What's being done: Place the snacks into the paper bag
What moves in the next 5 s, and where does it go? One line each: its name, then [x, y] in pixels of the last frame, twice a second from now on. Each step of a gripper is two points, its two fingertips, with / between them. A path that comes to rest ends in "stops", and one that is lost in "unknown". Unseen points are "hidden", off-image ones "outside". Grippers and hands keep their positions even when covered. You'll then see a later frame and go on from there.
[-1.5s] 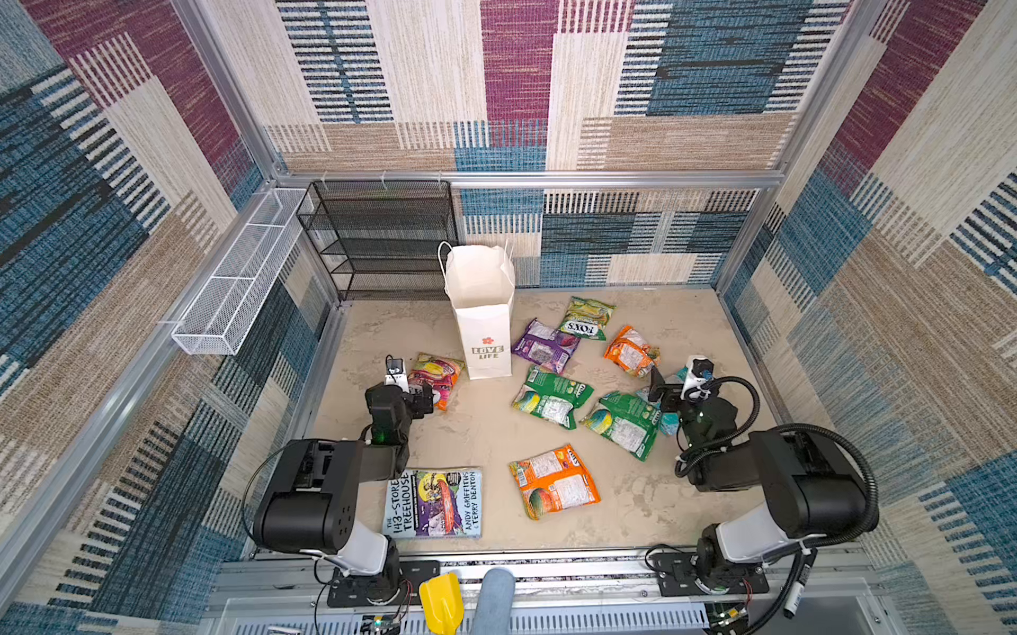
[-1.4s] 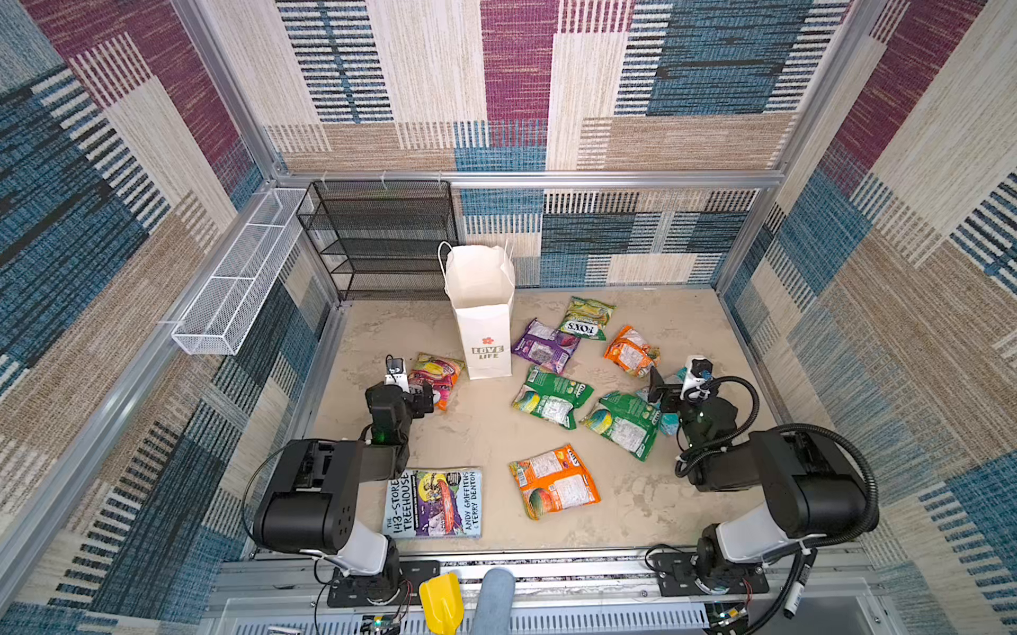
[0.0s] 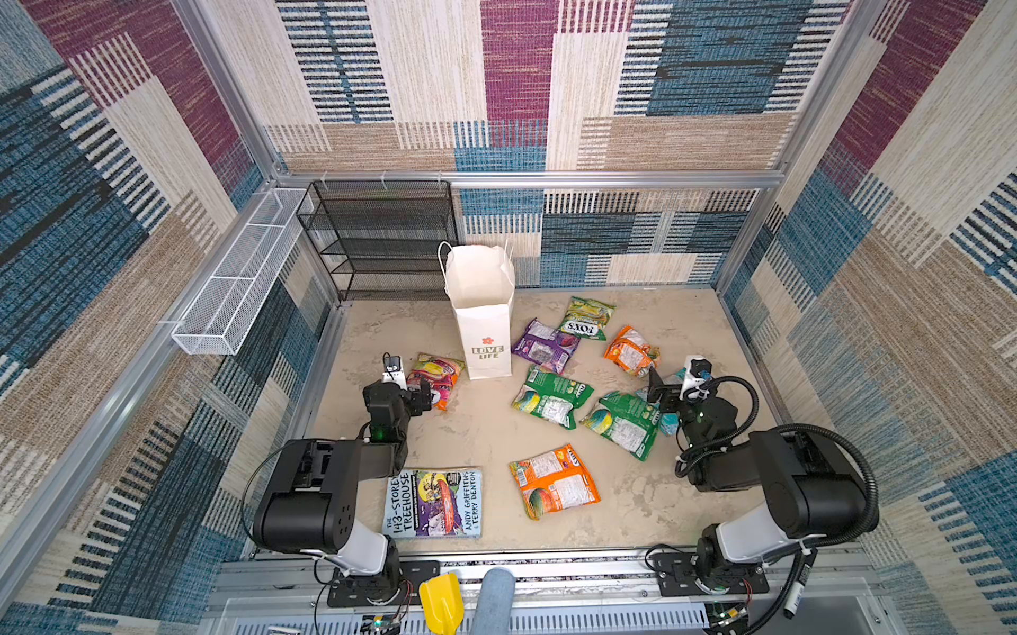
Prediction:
white paper bag: [481, 310] [481, 310] [481, 310] [483, 310] [485, 311] [486, 311] [485, 355] stops
green snack packet: [623, 422] [623, 422] [623, 422] [623, 422] [623, 422] [623, 422] [623, 422] [623, 422] [623, 422] [622, 421] [632, 379]
robot's left gripper: [381, 382]/[421, 380] [359, 352]/[403, 337] [409, 317]/[452, 302] [431, 299]/[466, 287] [446, 292]/[454, 289] [455, 288]/[456, 287] [451, 340]/[452, 339] [457, 349]/[458, 349] stops
robot's right gripper: [653, 368]/[693, 368] [678, 318]/[720, 326] [678, 316]/[702, 332] [680, 332]/[703, 343] [678, 339]/[703, 351] [680, 335]/[709, 352] [674, 361]/[704, 385] [659, 403]/[687, 428] [646, 418]/[667, 436] [644, 419]/[648, 422] [650, 374]/[651, 375]

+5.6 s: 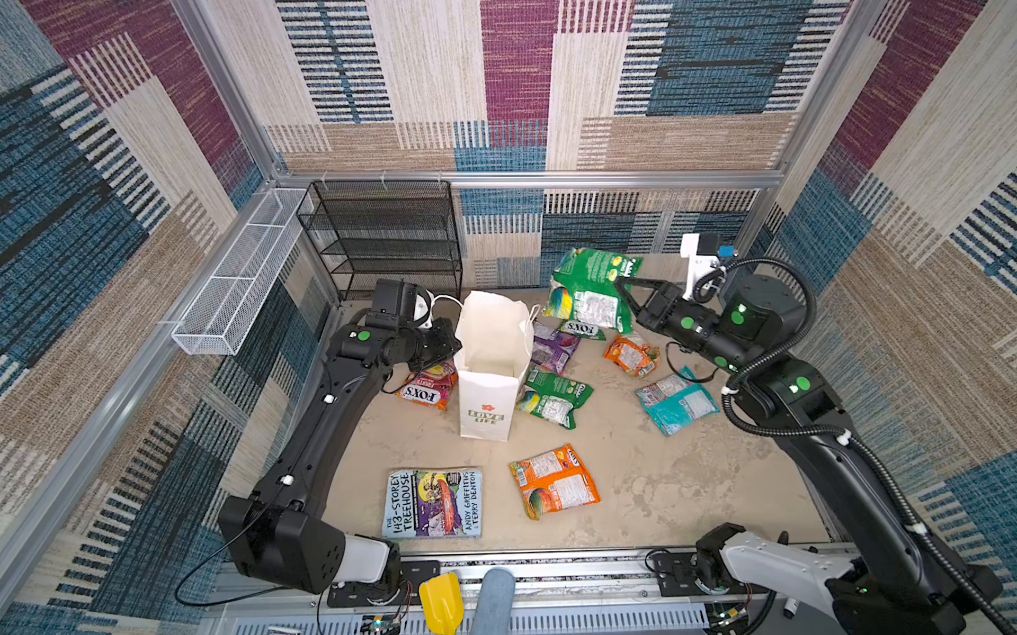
green snack packet: [593, 289] [521, 269] [506, 310] [508, 329] [505, 371] stops
teal snack packet: [677, 400] [677, 400] [677, 400] [677, 400] [677, 400] [677, 400] [677, 400] [677, 400] [675, 399] [674, 393] [666, 355]
robot's right gripper: [618, 281]/[619, 282] [524, 247]/[525, 248] [511, 295]/[512, 295] [509, 313]/[510, 313] [481, 304]/[504, 304] [574, 290]/[613, 298] [675, 361]/[705, 391] [689, 394]/[710, 423] [683, 399]/[697, 419] [686, 399]/[687, 401] [690, 369]/[693, 373]

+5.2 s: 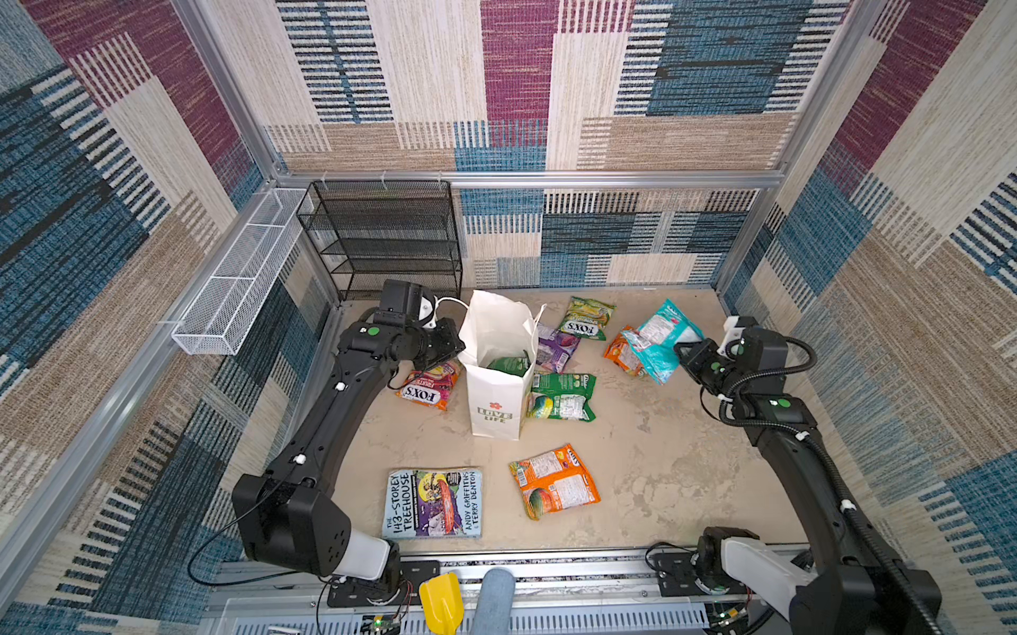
teal snack packet: [663, 340] [572, 282] [510, 279] [512, 311] [512, 337] [501, 364] stops
large orange snack packet: [553, 481] [553, 481] [553, 481] [553, 481] [553, 481] [553, 481] [553, 481] [553, 481] [553, 481] [552, 480] [559, 458]
robot's right gripper: [676, 346]/[679, 349] [592, 274]/[595, 276] [522, 277]/[527, 278] [524, 310]/[529, 311] [521, 322]/[532, 323] [526, 306]/[552, 308] [573, 333]/[610, 337] [573, 426]/[602, 426] [565, 454]/[586, 453] [572, 456]/[576, 456] [571, 432]/[571, 432]

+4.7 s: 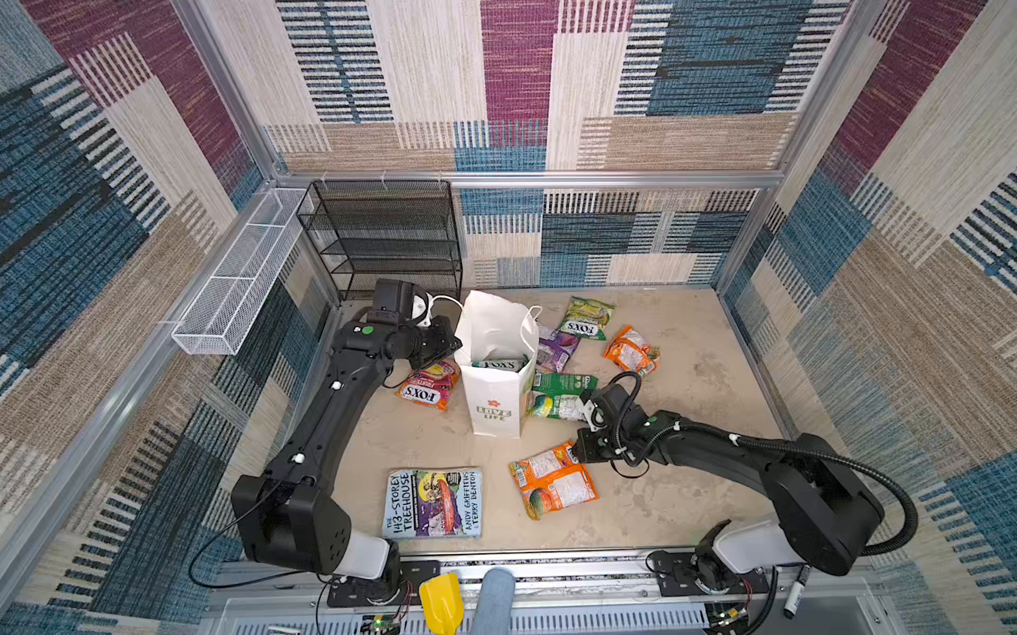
large orange snack packet: [551, 479] [566, 440] [594, 392] [574, 326] [554, 259] [519, 281] [508, 331] [496, 344] [487, 361] stops
robot's right gripper: [573, 452]/[574, 452] [575, 413]/[576, 413] [603, 368]/[604, 368] [617, 287]/[617, 287] [566, 216]/[567, 216] [507, 252]/[508, 252] [502, 309]/[503, 309] [488, 316]/[489, 317] [487, 310]/[497, 313] [537, 271]/[570, 277] [620, 321]/[651, 339]

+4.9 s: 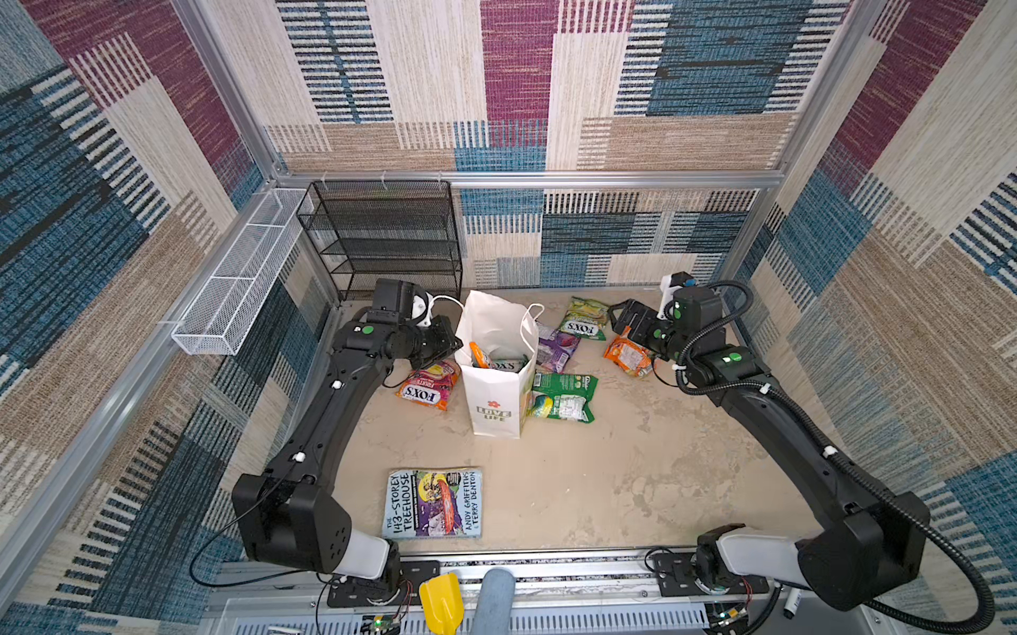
small orange snack packet: [629, 352] [629, 352] [629, 351] [628, 348] [629, 348] [638, 331] [618, 290] [549, 277] [500, 289] [497, 317] [497, 325]
robot's right gripper: [609, 309]/[642, 325] [634, 346]/[661, 369] [640, 358]/[657, 377] [642, 363]/[649, 372] [644, 362]/[645, 364] [653, 338]/[654, 339] [636, 290]/[638, 291] [564, 274]/[566, 275] [505, 288]/[508, 287] [498, 321]/[501, 321] [497, 329]/[501, 329]

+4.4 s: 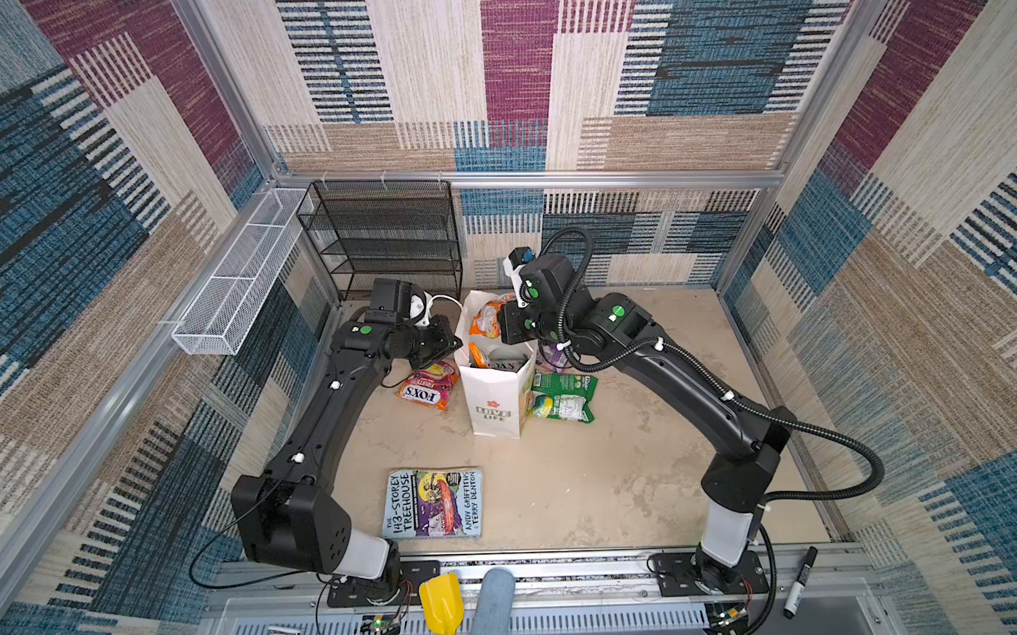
small orange snack packet: [497, 316] [497, 324] [497, 332] [497, 340] [502, 347] stops
robot's right gripper: [499, 316]/[502, 315] [497, 328]/[500, 327] [486, 332]/[489, 332] [496, 325]/[499, 326] [511, 314]/[525, 318] [502, 266]/[544, 270] [609, 279]/[643, 294] [602, 302]/[624, 324] [586, 303]/[607, 324] [587, 309]/[599, 320] [598, 322]/[599, 323]

